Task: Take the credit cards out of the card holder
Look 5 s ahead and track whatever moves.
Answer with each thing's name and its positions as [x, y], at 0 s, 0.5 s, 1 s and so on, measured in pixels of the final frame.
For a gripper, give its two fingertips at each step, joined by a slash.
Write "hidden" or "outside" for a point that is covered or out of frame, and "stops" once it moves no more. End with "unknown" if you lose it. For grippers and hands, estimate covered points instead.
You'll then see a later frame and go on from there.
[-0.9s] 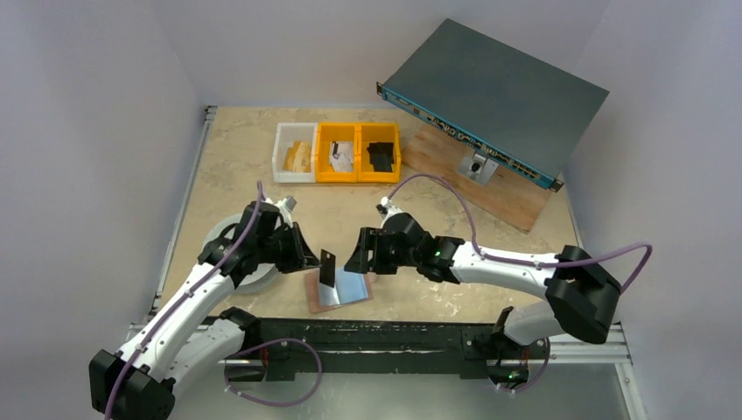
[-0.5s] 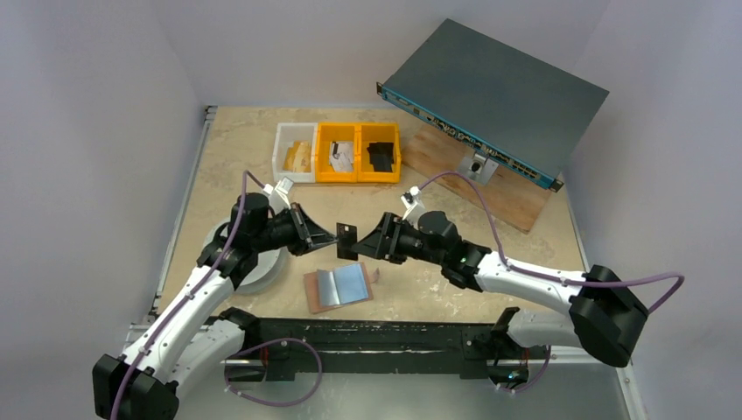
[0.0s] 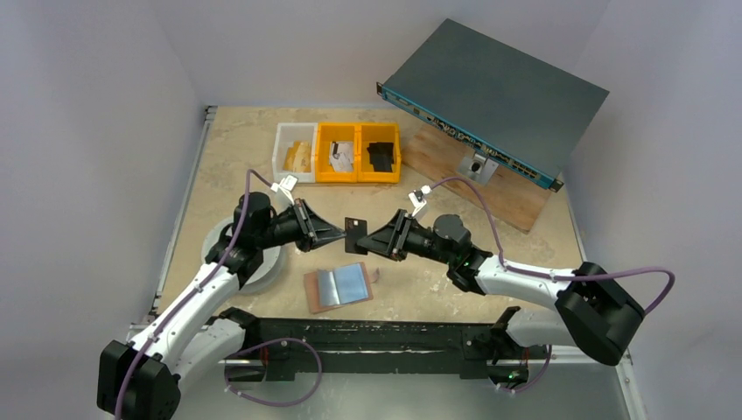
black credit card: [356, 236] [357, 237] hidden hidden hidden hidden hidden hidden [380, 155] stops
robot's left gripper: [344, 233]/[345, 232] [341, 241]/[345, 236] [304, 249]/[329, 237] [294, 255]/[322, 246] [293, 258]/[321, 249] [292, 260]/[320, 252] [293, 261]/[321, 252] [292, 273]/[318, 261] [296, 293]/[323, 278] [305, 289]/[329, 274] [311, 292]/[328, 282]
robot's right gripper: [358, 241]/[361, 244] [360, 243]/[361, 244] [363, 197]/[365, 197] [377, 177]/[378, 177] [381, 161]/[382, 161] [377, 152]/[382, 150] [365, 148]/[380, 143] [358, 190]/[382, 185] [373, 260]/[395, 255] [373, 267]/[384, 264] [379, 272]/[381, 271]

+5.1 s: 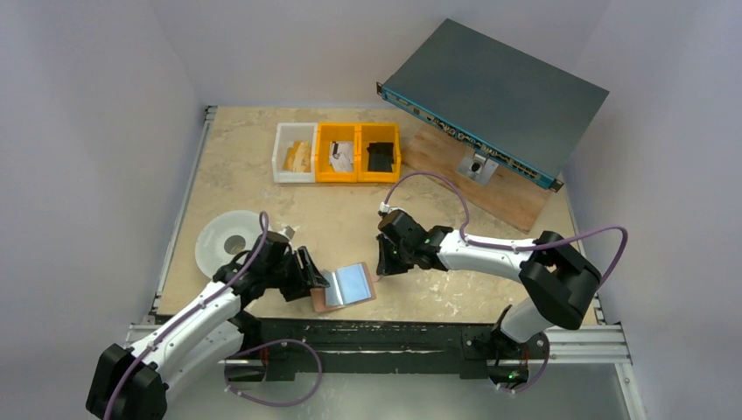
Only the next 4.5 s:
brown card holder with blue sleeves: [343, 287] [345, 284] [355, 282] [358, 282] [357, 282] [355, 281] stops
robot's left gripper: [314, 291]/[328, 283] [322, 282]/[336, 276] [340, 274]/[356, 265] [350, 274]/[370, 261] [351, 275]/[374, 258] [347, 275]/[371, 258] [343, 274]/[369, 258] [343, 267]/[370, 254] [338, 243]/[366, 235] [295, 222]/[329, 219]
robot's right gripper: [379, 272]/[380, 271] [378, 273]/[379, 273] [378, 274]/[379, 274] [378, 275]/[379, 275] [371, 276]/[373, 276] [364, 282]/[366, 282] [359, 282]/[371, 283] [358, 278]/[373, 279] [359, 258]/[385, 259] [367, 225]/[397, 226]

